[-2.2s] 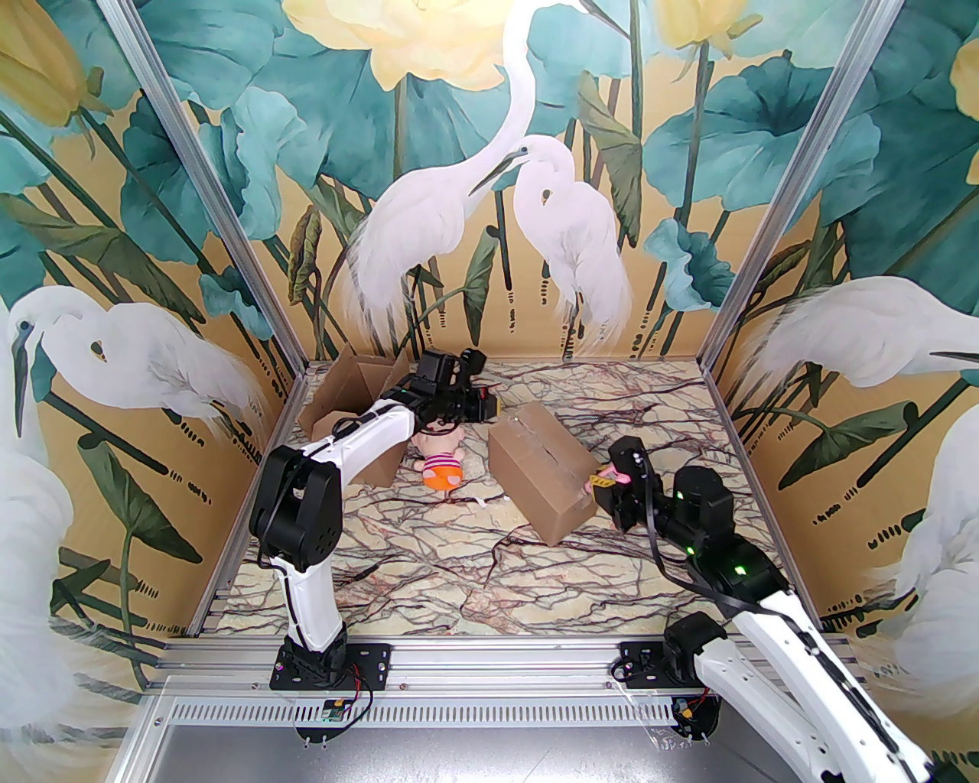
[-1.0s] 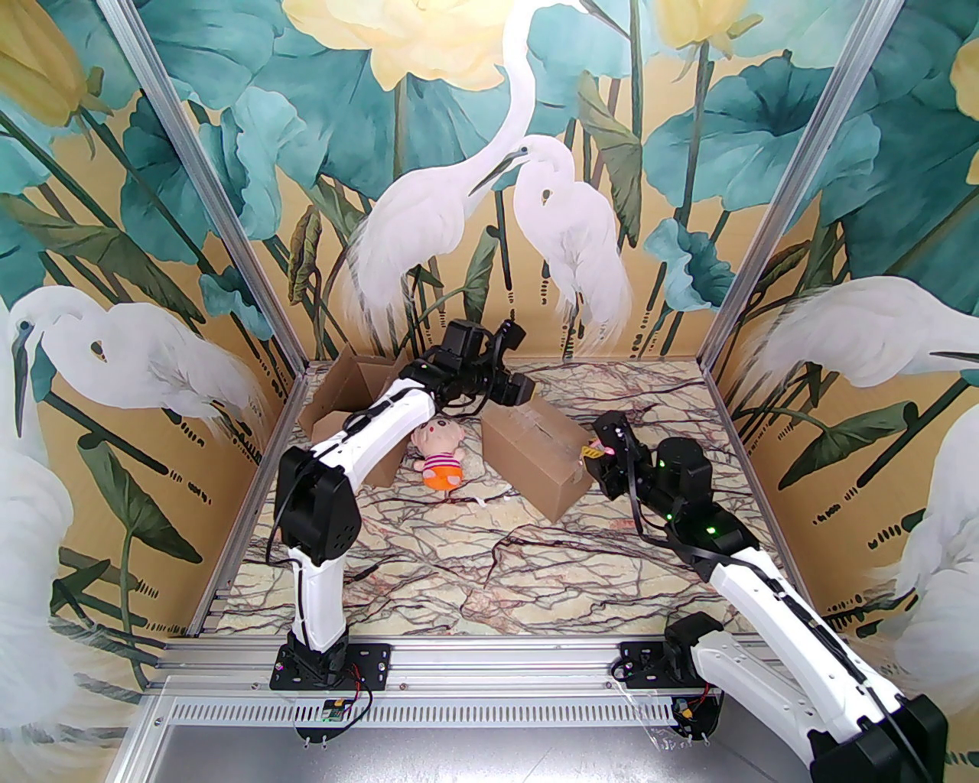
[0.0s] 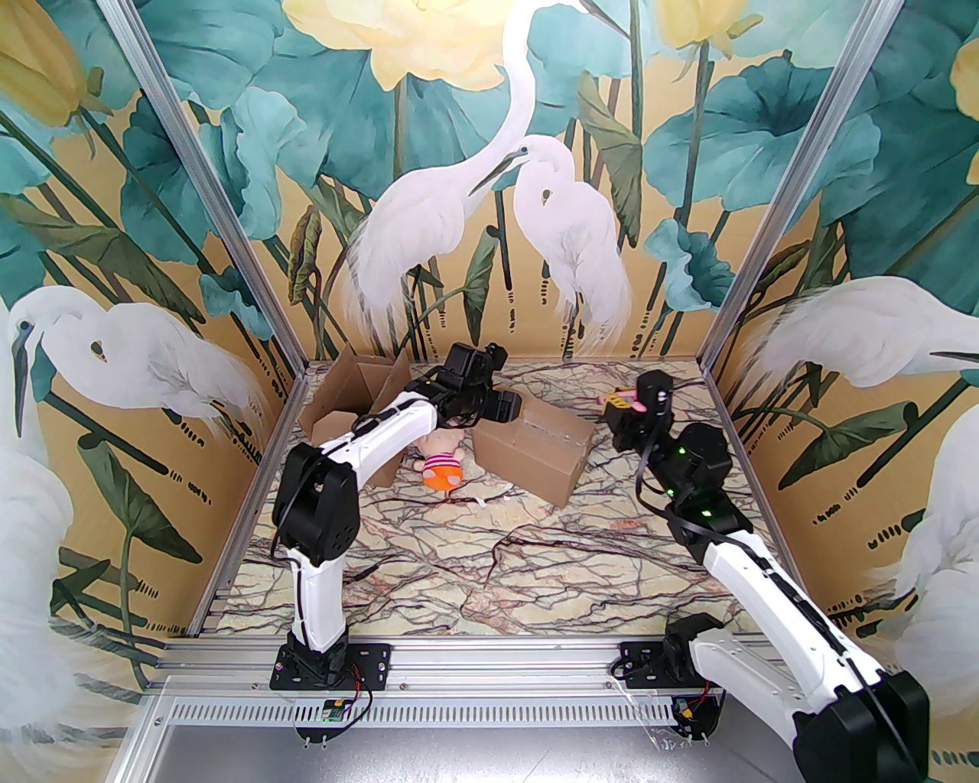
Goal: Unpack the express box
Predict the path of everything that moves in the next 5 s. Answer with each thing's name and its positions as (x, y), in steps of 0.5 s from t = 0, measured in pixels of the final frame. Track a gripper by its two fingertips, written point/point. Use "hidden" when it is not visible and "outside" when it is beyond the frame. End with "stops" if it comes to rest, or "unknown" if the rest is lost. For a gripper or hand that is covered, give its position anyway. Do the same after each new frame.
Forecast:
pink utility knife: (626, 401) (655, 442) (646, 440) (642, 439) (642, 439) (641, 438) (639, 437) (637, 436) (633, 435) (625, 432) (619, 429)
left gripper: (519, 411)/(520, 404) (535, 439)/(529, 396) (544, 460)/(548, 404) (549, 469)/(556, 408) (550, 471)/(557, 409) (551, 472)/(557, 411) (551, 473)/(557, 411) (554, 473)/(560, 411) (557, 472)/(562, 411) stops
right gripper: (607, 404)/(610, 396) (638, 440)/(642, 433) (629, 437)/(635, 430) (626, 436)/(632, 428) (626, 436)/(632, 428) (624, 436)/(630, 427) (622, 436)/(628, 427) (621, 435)/(627, 427) (618, 434)/(624, 426) (611, 431)/(616, 423) (605, 428)/(610, 420)

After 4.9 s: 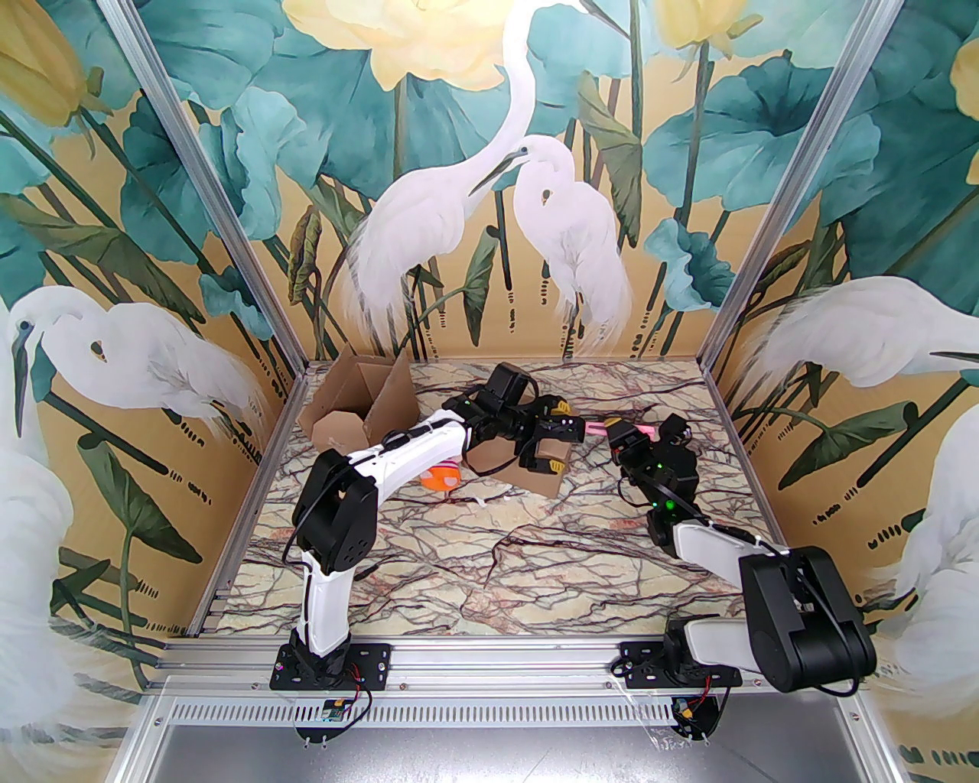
pink utility knife: (620, 430) (616, 428) (611, 427) (608, 427) (612, 430) (605, 431) (610, 439) (619, 447) (646, 452) (620, 475) (571, 459)
left gripper: (563, 466)/(569, 407) (561, 467)/(566, 407) (559, 468)/(562, 407) (559, 466)/(561, 407) (565, 465)/(563, 406) (556, 471)/(554, 410) (562, 459)/(557, 403) (566, 449)/(559, 397) (558, 449)/(552, 399) (565, 419)/(553, 385) (514, 379)/(512, 370)
right gripper: (606, 428)/(610, 421) (603, 428)/(607, 419) (599, 427)/(604, 418) (596, 427)/(600, 419) (600, 430)/(604, 421) (591, 431)/(596, 423) (597, 439)/(601, 432) (606, 447)/(610, 439) (632, 453)/(637, 445) (606, 481)/(611, 472) (559, 469)/(562, 460)

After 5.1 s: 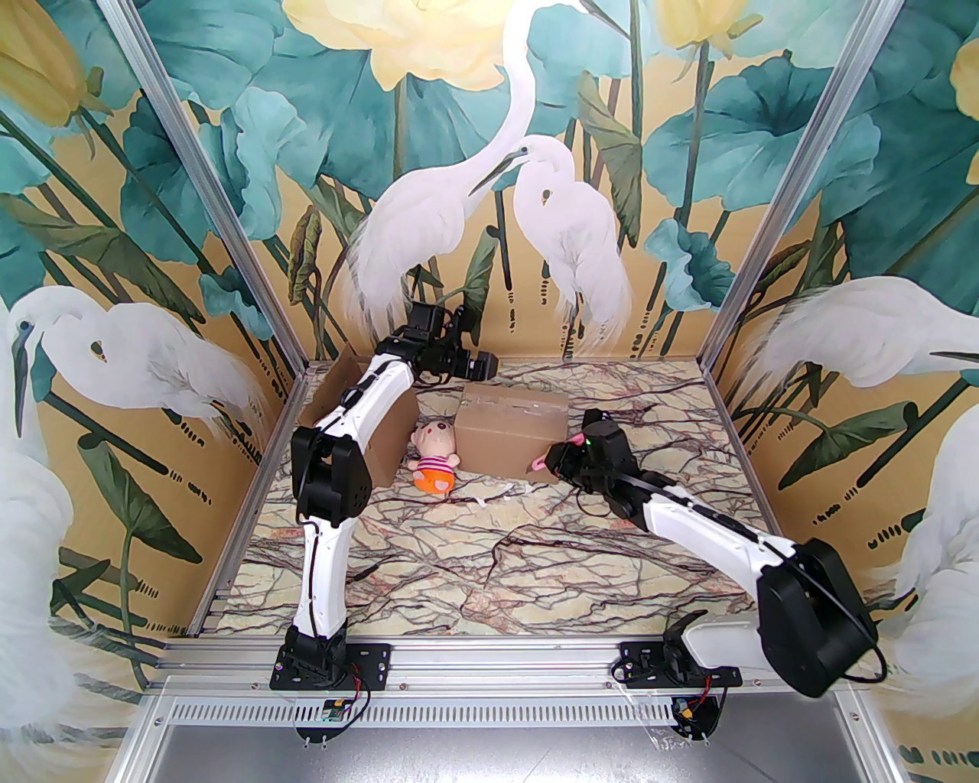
taped cardboard box: (511, 433) (517, 427) (522, 430) stops
pink utility knife: (560, 451) (575, 427) (570, 408) (565, 390) (560, 372) (650, 356) (643, 388) (637, 413) (634, 412) (631, 410) (626, 413)
left gripper: (496, 372)/(496, 364) (500, 399)/(500, 391) (523, 425)/(525, 416) (546, 450)/(549, 441) (569, 476)/(574, 466) (546, 457)/(532, 396) (550, 457)/(545, 397) (554, 457)/(556, 398) stops
right gripper: (548, 462)/(551, 453) (561, 433)/(564, 424) (557, 415)/(560, 406) (553, 398)/(556, 389) (549, 381)/(552, 372) (632, 364)/(635, 355) (627, 394)/(631, 385) (622, 417)/(627, 408) (620, 417)/(625, 408) (617, 414)/(622, 406) (613, 417)/(616, 409)

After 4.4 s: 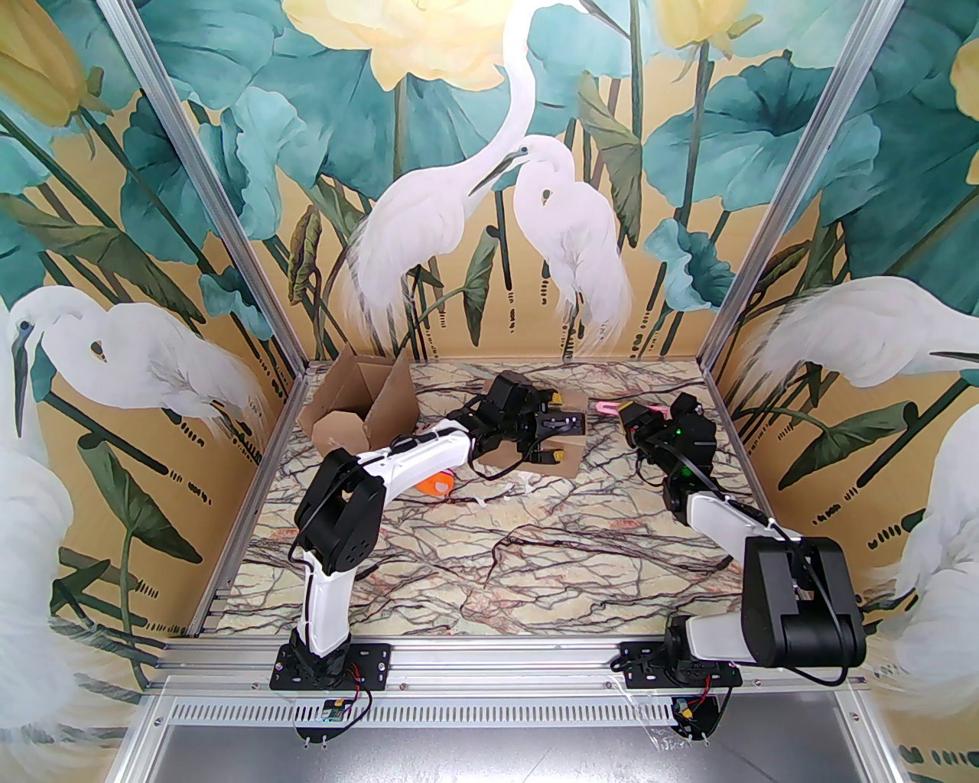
pink utility knife: (632, 410) (627, 412) (624, 416) (625, 419) (619, 417) (623, 424) (618, 433) (620, 436) (626, 440) (636, 443) (640, 442)
left gripper: (563, 456)/(561, 398) (560, 454)/(556, 396) (559, 453)/(552, 395) (559, 454)/(552, 396) (556, 458)/(551, 400) (560, 462)/(555, 404) (551, 471)/(552, 410) stops
right gripper: (618, 413)/(623, 405) (614, 416)/(617, 409) (611, 420)/(615, 413) (612, 423)/(616, 415) (607, 422)/(610, 414) (610, 428)/(613, 419) (606, 437)/(609, 428) (607, 440)/(610, 431) (614, 444)/(617, 434) (623, 446)/(627, 438) (626, 445)/(631, 437)

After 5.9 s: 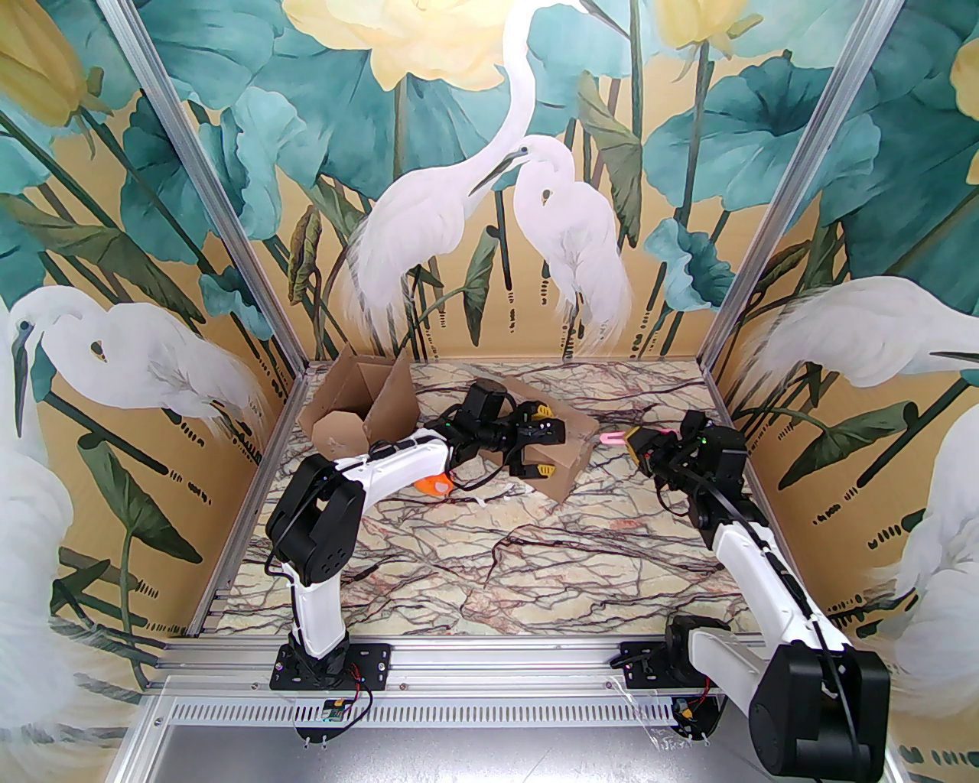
pink utility knife: (638, 437) (632, 437) (626, 436) (631, 435) (634, 433) (632, 429) (631, 425) (626, 427) (621, 428) (617, 427) (619, 415)
right gripper: (624, 440)/(629, 431) (618, 440)/(622, 431) (612, 439)/(615, 431) (616, 437)/(620, 430) (619, 435)/(624, 428) (618, 432)/(622, 424) (616, 429)/(620, 421) (612, 430)/(616, 422) (607, 432)/(612, 423) (604, 430)/(609, 421) (604, 417)/(609, 409)

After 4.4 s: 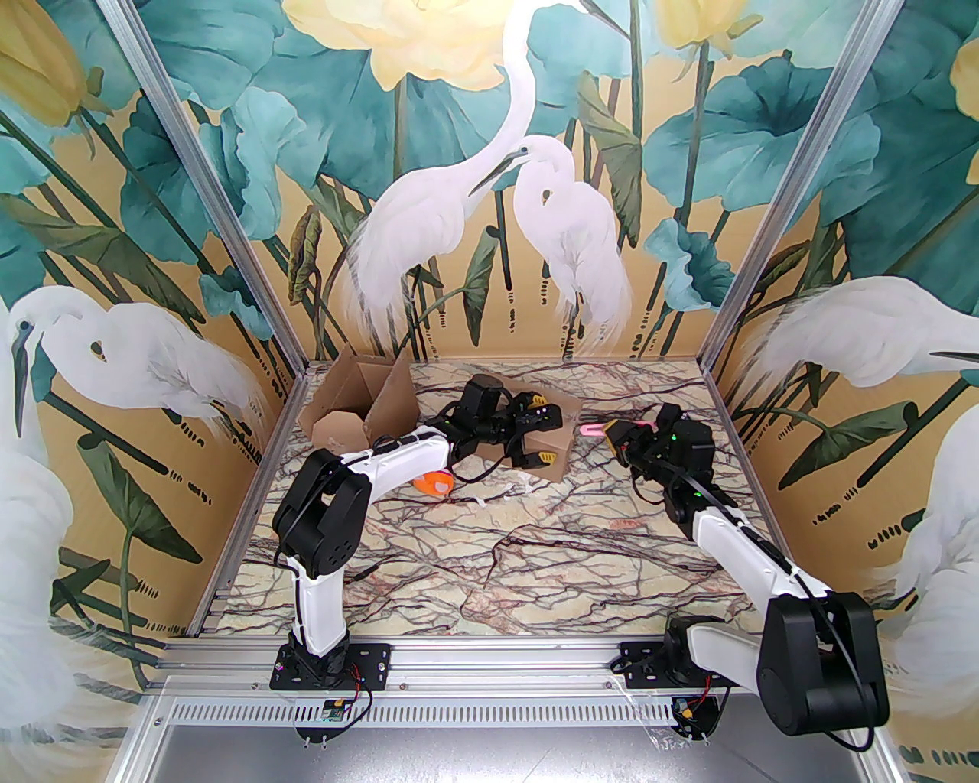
pink utility knife: (616, 430) (618, 418) (620, 407) (625, 404) (661, 430) (651, 446) (647, 454) stops
left gripper: (555, 459)/(546, 401) (554, 460)/(546, 402) (554, 460)/(546, 402) (552, 455)/(542, 398) (553, 447)/(534, 391) (548, 439)/(526, 385) (526, 397)/(519, 369) (496, 372)/(496, 364) (506, 385)/(506, 378) (500, 405)/(500, 398) (514, 421)/(514, 413)
right gripper: (604, 433)/(609, 424) (604, 420)/(609, 412) (604, 409)/(609, 401) (612, 407)/(616, 398) (649, 435)/(651, 423) (651, 465)/(647, 425) (659, 465)/(656, 432) (616, 477)/(621, 463) (555, 477)/(558, 466) (545, 442)/(548, 433) (542, 409)/(545, 400)

